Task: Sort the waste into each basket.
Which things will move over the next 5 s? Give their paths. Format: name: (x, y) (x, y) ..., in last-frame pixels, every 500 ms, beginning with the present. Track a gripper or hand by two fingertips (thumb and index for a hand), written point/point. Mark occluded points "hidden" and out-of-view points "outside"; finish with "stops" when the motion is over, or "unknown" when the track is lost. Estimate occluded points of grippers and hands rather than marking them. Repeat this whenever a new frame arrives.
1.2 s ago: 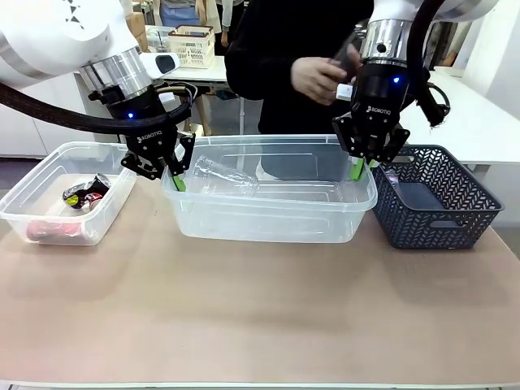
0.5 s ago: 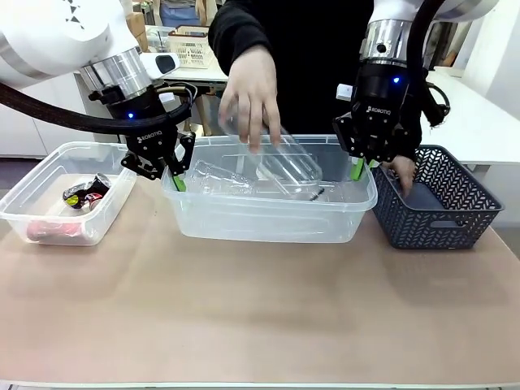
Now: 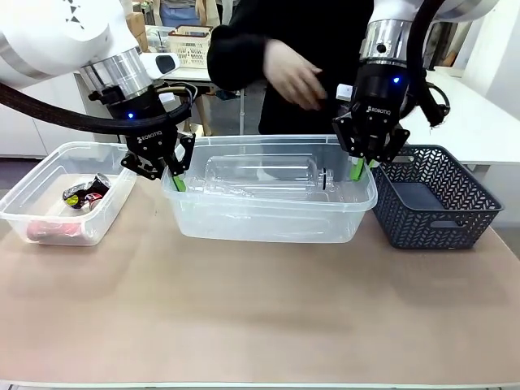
large clear plastic bin: (269, 191) (269, 191) (269, 191) (269, 191) (269, 191) (268, 180) (264, 167) (261, 155) stops
small clear plastic bottle: (222, 189) (220, 192) (220, 192) (219, 192) (219, 192) (221, 179) (222, 168) (223, 157) stops
large clear bottle with black neck ring: (266, 175) (265, 179) (264, 180) (262, 181) (261, 182) (260, 171) (256, 160) (252, 150) stops
water bottle with blue cap and pink label: hidden (259, 92) (269, 116) (280, 141) (290, 165) (291, 160) (288, 151) (284, 142) (284, 143) stops
hand on the left: (321, 71)/(326, 97) (264, 77)/(245, 92) (250, 90)/(239, 110) (236, 103)/(233, 128) (223, 115)/(227, 146) (194, 115)/(202, 155) (197, 113)/(203, 149) (199, 110)/(203, 142) (200, 110)/(203, 143) (205, 112)/(204, 144) (208, 115)/(204, 146)
hand on the right: outside outside outside outside outside (331, 130)/(324, 166) (325, 124)/(318, 158) (318, 118)/(312, 151) stops
robot's left gripper: (183, 192)/(181, 192) (183, 192)/(181, 192) (183, 192)/(181, 192) (183, 192)/(181, 192) (183, 192)/(181, 192) (185, 181)/(184, 181) (190, 153)/(189, 153) (193, 160)/(192, 160) (193, 159)/(191, 160) (204, 153)/(179, 160) (207, 139)/(172, 147)
robot's right gripper: (359, 181)/(356, 180) (359, 181)/(356, 180) (359, 181)/(356, 180) (359, 181)/(356, 180) (359, 181)/(356, 180) (353, 171)/(350, 171) (335, 149)/(333, 148) (335, 149)/(333, 149) (335, 149)/(333, 149) (347, 144)/(321, 141) (346, 129)/(311, 122)

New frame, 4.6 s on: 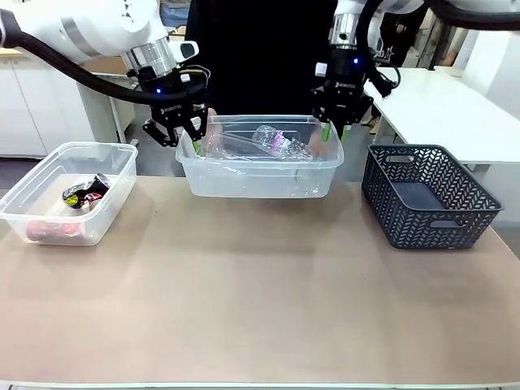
large clear plastic bin: (259, 157) (258, 158) (258, 158) (257, 159) (256, 160) (250, 154) (242, 144) (213, 147) (171, 176) (162, 197) (162, 197)
small clear plastic bottle: (223, 159) (222, 160) (221, 160) (220, 161) (219, 161) (214, 154) (207, 140) (192, 136) (170, 155) (163, 173) (162, 173)
large clear bottle with black neck ring: (251, 153) (251, 154) (249, 154) (248, 155) (247, 156) (242, 150) (233, 141) (209, 144) (175, 171) (169, 193) (169, 193)
water bottle with blue cap and pink label: (284, 145) (284, 147) (283, 147) (281, 148) (280, 148) (276, 144) (269, 137) (240, 147) (196, 184) (186, 207) (187, 207)
hand on the left: (206, 112)/(204, 145) (209, 116)/(204, 146) (206, 119)/(202, 147) (205, 120)/(202, 148) (204, 121)/(201, 149) (198, 116)/(193, 143) (190, 106)/(179, 133) (191, 107)/(179, 129) (195, 128)/(186, 143) (187, 147)/(179, 158) outside
hand on the right: (318, 117)/(313, 153) (318, 118)/(312, 155) (317, 119)/(312, 156) (316, 120)/(311, 157) (315, 121)/(310, 157) (312, 118)/(307, 158) (309, 113)/(304, 158) (271, 132)/(262, 168) (208, 184)/(193, 200) (216, 201)/(204, 216) (270, 179)/(267, 189)
robot's left gripper: (200, 156)/(187, 159) (204, 135)/(171, 143) (200, 126)/(161, 134) (200, 127)/(161, 135) (190, 109)/(149, 117) (110, 140)/(70, 155) (108, 154)/(68, 169) (87, 126)/(71, 167) (63, 128)/(77, 186) (50, 120)/(65, 179) (52, 121)/(66, 181)
robot's right gripper: (339, 143)/(326, 141) (344, 128)/(313, 121) (354, 124)/(315, 115) (352, 124)/(314, 115) (379, 103)/(337, 91) (483, 151)/(443, 105) (489, 171)/(447, 125) (489, 148)/(482, 76) (507, 135)/outside (513, 136)/outside (514, 136)/outside

